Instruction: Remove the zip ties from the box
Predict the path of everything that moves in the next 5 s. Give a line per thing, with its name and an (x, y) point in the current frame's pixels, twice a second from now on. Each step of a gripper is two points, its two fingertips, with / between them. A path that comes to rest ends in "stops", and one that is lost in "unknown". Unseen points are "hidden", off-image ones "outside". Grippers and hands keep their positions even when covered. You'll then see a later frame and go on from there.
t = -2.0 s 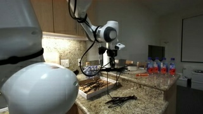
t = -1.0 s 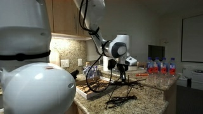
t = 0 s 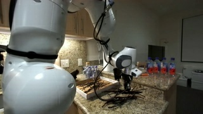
bundle of black zip ties: (127, 93) (127, 96) (127, 97) stops
gripper: (126, 94)/(126, 93) (126, 97)/(126, 96) (126, 98)/(125, 96) (126, 99)/(123, 94) (124, 97)/(120, 90) (120, 92)/(116, 86) (116, 82)/(110, 77) (108, 73)/(102, 70) (104, 71)/(97, 69) (101, 75)/(95, 73) (99, 80)/(94, 78)

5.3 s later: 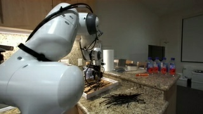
bundle of black zip ties: (96, 86) (96, 86) (96, 86) (96, 86) (96, 86) (96, 86) (96, 86) (95, 86) (95, 85) (94, 82) (94, 79)
gripper: (99, 82)/(95, 80) (98, 84)/(94, 82) (100, 86)/(96, 84) (101, 86)/(96, 84) (101, 86)/(96, 84) (101, 87)/(96, 85) (100, 86)/(97, 85) (99, 86)/(98, 86) (98, 86)/(98, 85) (96, 81)/(96, 81) (97, 77)/(96, 77)

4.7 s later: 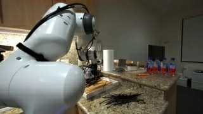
bundle of black zip ties: (93, 80) (94, 77) (96, 75) (98, 76) (101, 77) (106, 80) (113, 81) (120, 83) (123, 88) (124, 94) (124, 98)
gripper: (96, 79)/(96, 79) (98, 76)/(97, 76) (100, 73)/(99, 73) (101, 74)/(101, 74) (104, 78)/(103, 78) (108, 82)/(108, 82) (115, 82)/(115, 82) (123, 84)/(122, 84) (125, 89)/(125, 89) (125, 94)/(125, 94) (127, 95)/(125, 92)

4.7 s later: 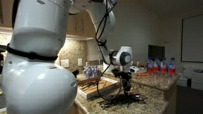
gripper: (126, 95)/(125, 94) (127, 93)/(124, 89) (119, 81)/(115, 76) (105, 70)/(100, 67) (99, 71)/(94, 70) (96, 76)/(91, 75) (96, 82)/(91, 80) (95, 83)/(90, 82) stops

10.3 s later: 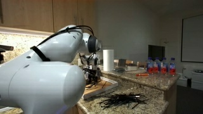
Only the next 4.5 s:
bundle of black zip ties: (91, 83) (91, 83) (90, 83) (90, 82) (90, 80) (90, 77) (91, 72) (94, 67) (99, 67) (105, 67)
gripper: (94, 85)/(90, 83) (93, 85)/(91, 84) (92, 84)/(92, 84) (92, 84)/(92, 84) (93, 80)/(93, 80) (93, 77)/(92, 77) (93, 72)/(92, 72) (95, 67)/(94, 67) (101, 65)/(100, 65) (106, 66)/(106, 66)

